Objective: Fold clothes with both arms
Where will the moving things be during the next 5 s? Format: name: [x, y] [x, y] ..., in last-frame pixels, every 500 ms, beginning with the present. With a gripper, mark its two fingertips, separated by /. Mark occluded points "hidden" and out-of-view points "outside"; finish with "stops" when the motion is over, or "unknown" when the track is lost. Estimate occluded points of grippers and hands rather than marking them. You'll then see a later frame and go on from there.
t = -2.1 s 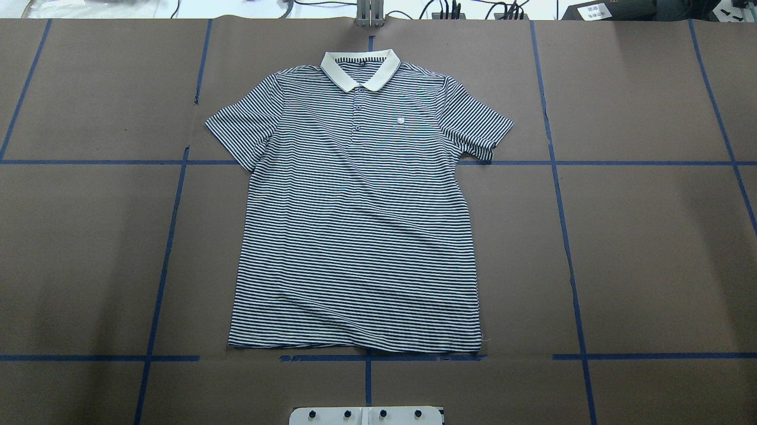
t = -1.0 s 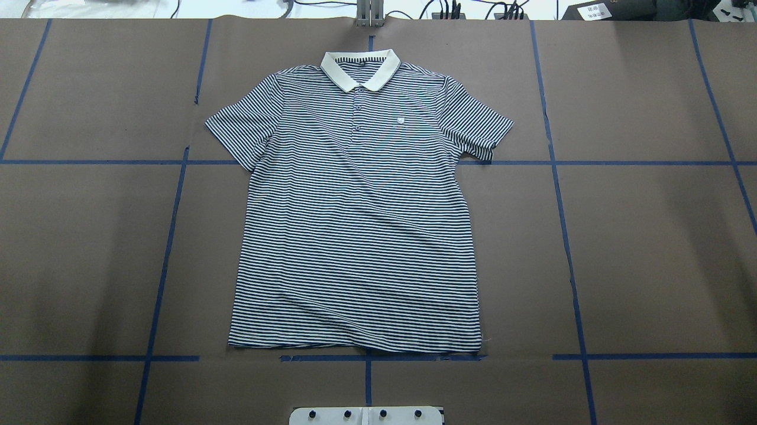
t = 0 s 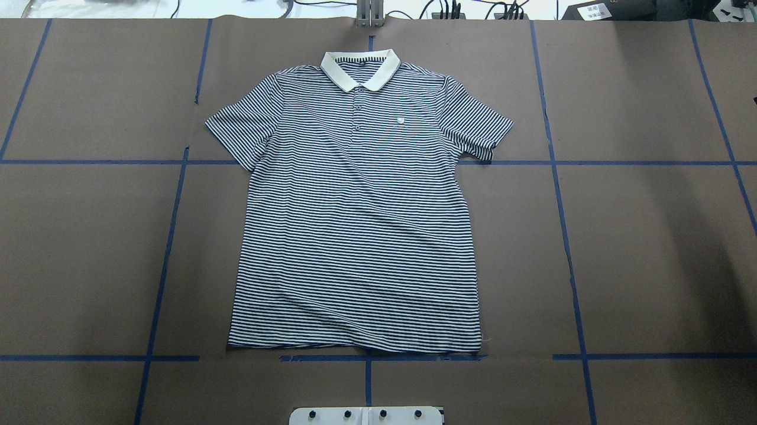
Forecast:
robot's left gripper: outside [10, 60]/[41, 86] [33, 75]/[63, 100] stops
robot's right gripper: [752, 106]/outside [605, 90]/[646, 89] [517, 93]/[545, 100] [499, 108]/[516, 112] [499, 119]/[513, 122] [500, 122]/[514, 125] [502, 121]/[503, 121] [475, 101]/[475, 101] [429, 94]/[429, 94] [409, 103]/[410, 103] [403, 110]/[404, 111]

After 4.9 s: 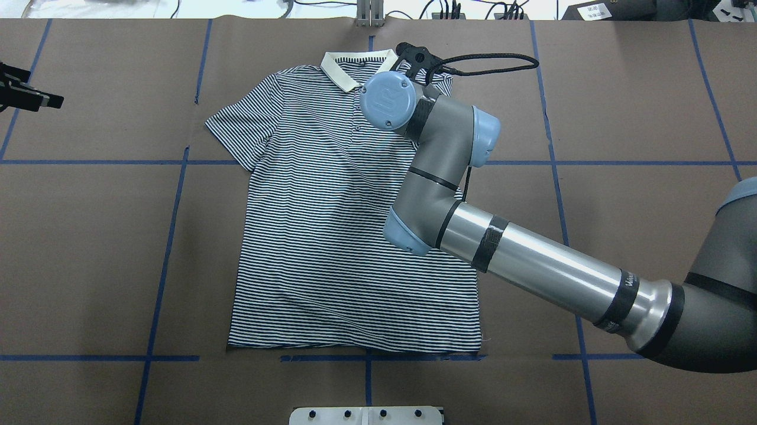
robot's left gripper: [32, 78]/[62, 102] [33, 79]/[62, 103] [44, 78]/[77, 94] [133, 92]/[158, 97] [188, 104]/[213, 107] [201, 109]/[225, 112] [208, 118]/[229, 121] [206, 118]/[226, 120] [205, 118]/[225, 120] [213, 119]/[222, 120] [226, 115]/[226, 115]
robot's right gripper: [404, 111]/[404, 111] [396, 96]/[421, 105] [450, 75]/[493, 79] [563, 65]/[606, 63] [583, 63]/[625, 62] stops

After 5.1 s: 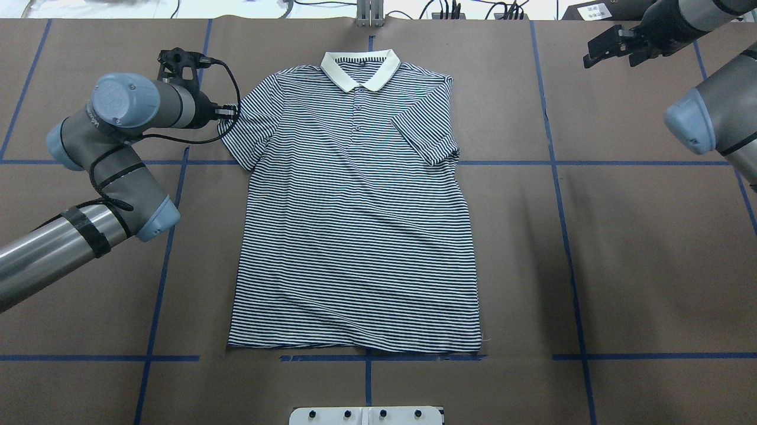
robot's left gripper: [229, 113]/[230, 113] [271, 102]/[272, 102] [316, 115]/[316, 115] [326, 116]/[329, 116] [308, 120]/[343, 119] [278, 157]/[320, 157] [237, 243]/[281, 244] [214, 301]/[258, 301] [233, 322]/[247, 321] [230, 324]/[245, 323] [228, 330]/[242, 329]
robot's right gripper: [585, 65]/[627, 63] [584, 64]/[626, 63] [585, 64]/[627, 62] [584, 64]/[626, 63] [555, 83]/[598, 89] [492, 183]/[537, 196] [447, 286]/[494, 301] [451, 306]/[498, 321] stops

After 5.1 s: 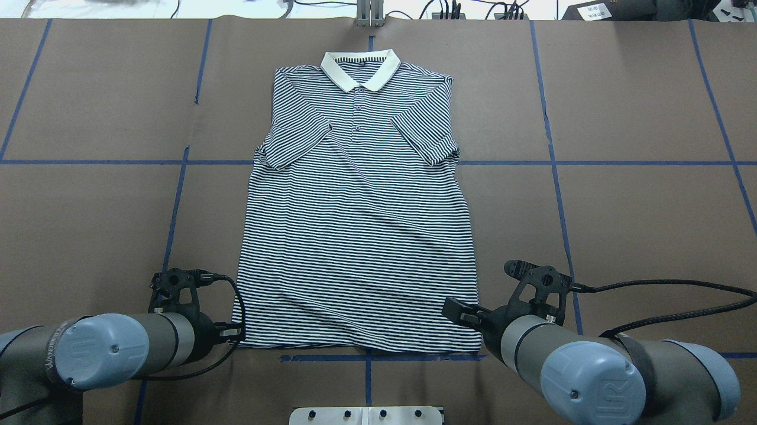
striped polo shirt: [357, 210] [357, 210] [357, 210] [357, 210] [357, 210] [357, 210] [357, 212] [356, 239] [355, 265] [354, 261] [353, 235]
robot's left gripper: [229, 331]/[242, 331] [235, 337]/[241, 336] [238, 338]/[239, 338] [239, 338]/[240, 338] [240, 339]/[241, 339] [241, 339]/[242, 339] [241, 339]/[242, 339] [242, 344]/[243, 344] [194, 381]/[195, 381] [203, 325]/[204, 325] [215, 190]/[216, 190]
robot's right gripper: [452, 305]/[499, 319] [452, 305]/[499, 319] [453, 311]/[496, 324] [459, 322]/[496, 331] [464, 337]/[486, 342] [465, 342]/[482, 346] [473, 342]/[474, 343] [483, 335]/[484, 335] [533, 344]/[534, 344] [526, 309]/[527, 309] [493, 193]/[494, 194]

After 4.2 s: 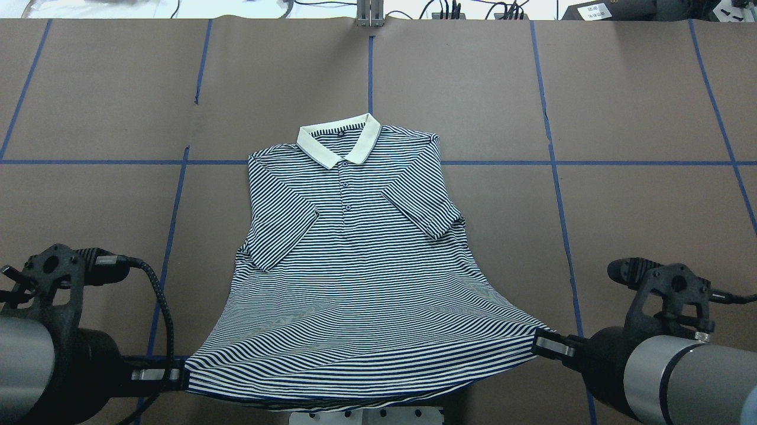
striped polo shirt: [355, 276] [354, 250] [353, 223] [352, 208] stops
robot's left gripper: [186, 376]/[187, 376] [213, 256]/[215, 256] [219, 164]/[220, 164] [230, 139]/[231, 139] [233, 137]/[234, 138] [225, 139]/[244, 141] [200, 160]/[242, 168] [222, 238]/[258, 238] [241, 255]/[254, 255] [229, 260]/[244, 260] [231, 268]/[247, 268]
robot's right gripper: [544, 342]/[546, 343] [504, 256]/[505, 256] [481, 167]/[482, 167] [456, 137]/[457, 137] [445, 132]/[446, 132] [450, 124]/[455, 125] [458, 112]/[492, 115] [467, 114]/[508, 116] stops

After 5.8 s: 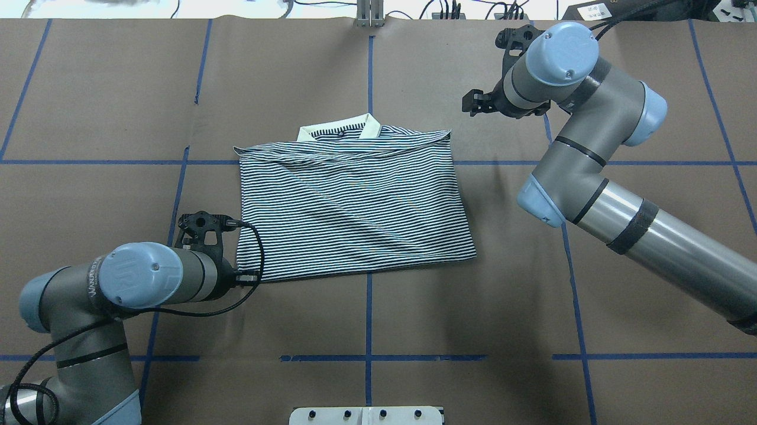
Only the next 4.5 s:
striped polo shirt: [352, 204] [346, 198] [323, 180] [300, 157] [285, 146] stops
robot's left gripper: [244, 277]/[245, 277] [230, 252]/[232, 253] [196, 164]/[197, 164] [195, 89]/[196, 89] [180, 72]/[192, 76] [166, 69]/[204, 84] stops
robot's right gripper: [472, 113]/[514, 115] [472, 114]/[513, 116] [473, 115]/[515, 117] [477, 116]/[518, 119] [471, 116]/[512, 121] [414, 107]/[445, 124] [373, 106]/[396, 123] [361, 112]/[379, 126] [359, 114]/[372, 125] [372, 123]/[373, 124]

